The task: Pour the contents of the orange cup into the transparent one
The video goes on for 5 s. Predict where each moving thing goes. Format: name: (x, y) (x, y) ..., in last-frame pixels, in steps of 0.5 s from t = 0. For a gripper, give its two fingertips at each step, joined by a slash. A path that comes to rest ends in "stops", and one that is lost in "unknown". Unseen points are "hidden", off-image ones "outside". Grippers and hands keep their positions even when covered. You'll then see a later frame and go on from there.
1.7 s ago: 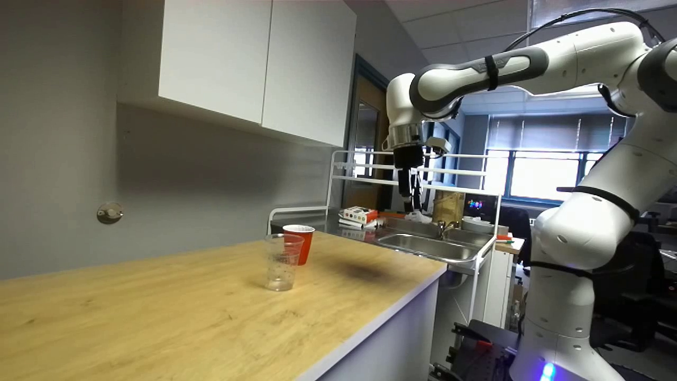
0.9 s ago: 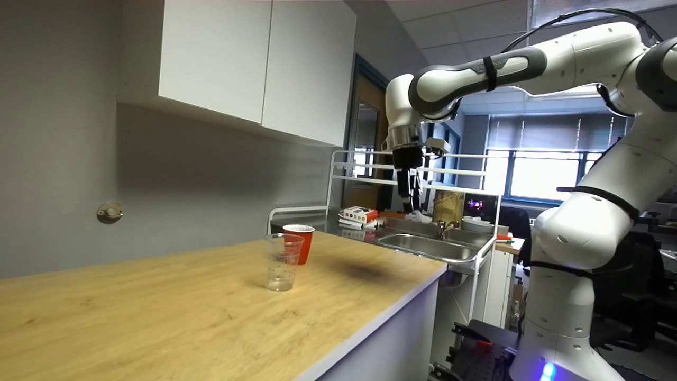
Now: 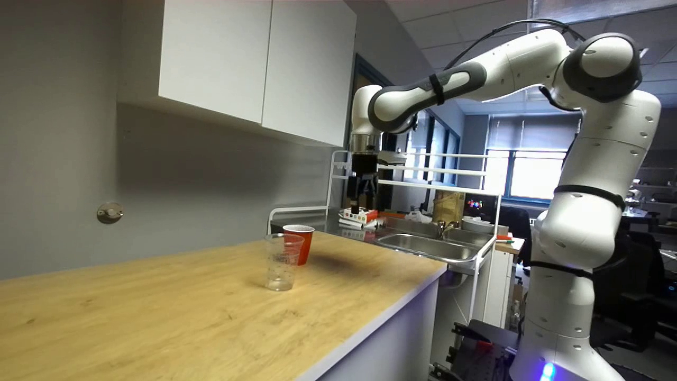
gripper: (368, 208)/(355, 213) (337, 201)/(322, 205) (322, 208)/(306, 212) (323, 225)/(307, 229) (320, 238)/(312, 241) (317, 238)/(316, 239) (320, 227)/(319, 227) (325, 215)/(324, 215) (334, 209)/(327, 212) (339, 201)/(323, 203) (338, 220)/(320, 222)

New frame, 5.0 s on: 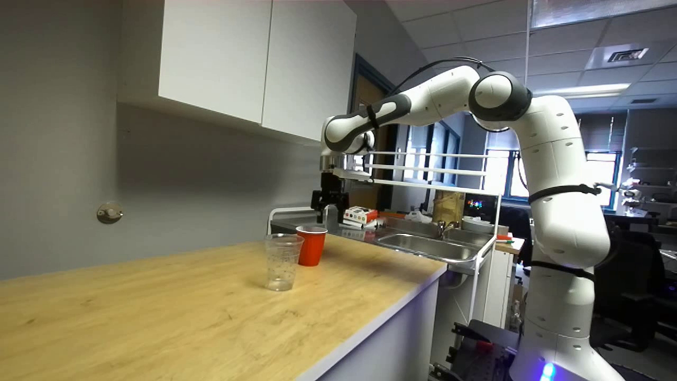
orange cup: (310, 246) (311, 246) (312, 246) (312, 243) (309, 238) (309, 231) (310, 225) (308, 226) (306, 224) (303, 214) (292, 211)
gripper: (338, 220)/(320, 222) (334, 237)/(319, 239) (326, 243)/(323, 243) (323, 242)/(322, 242) (321, 235)/(320, 235) (322, 215)/(321, 215) (321, 211)/(320, 212) (317, 220)/(316, 221) (317, 213)/(316, 214) (314, 198)/(313, 200) (302, 197)/(302, 198)

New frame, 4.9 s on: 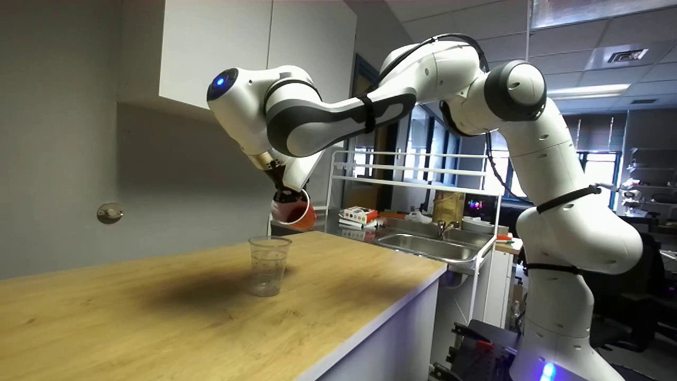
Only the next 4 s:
orange cup: (293, 211) (283, 211) (278, 207) (277, 204) hidden hidden hidden hidden hidden
gripper: (304, 196)/(304, 198) (293, 199)/(292, 200) (288, 191)/(287, 192) (286, 183)/(286, 185) (287, 179)/(287, 180) (293, 176)/(292, 177) (301, 171)/(300, 172) (302, 167)/(302, 169) (300, 164)/(300, 166)

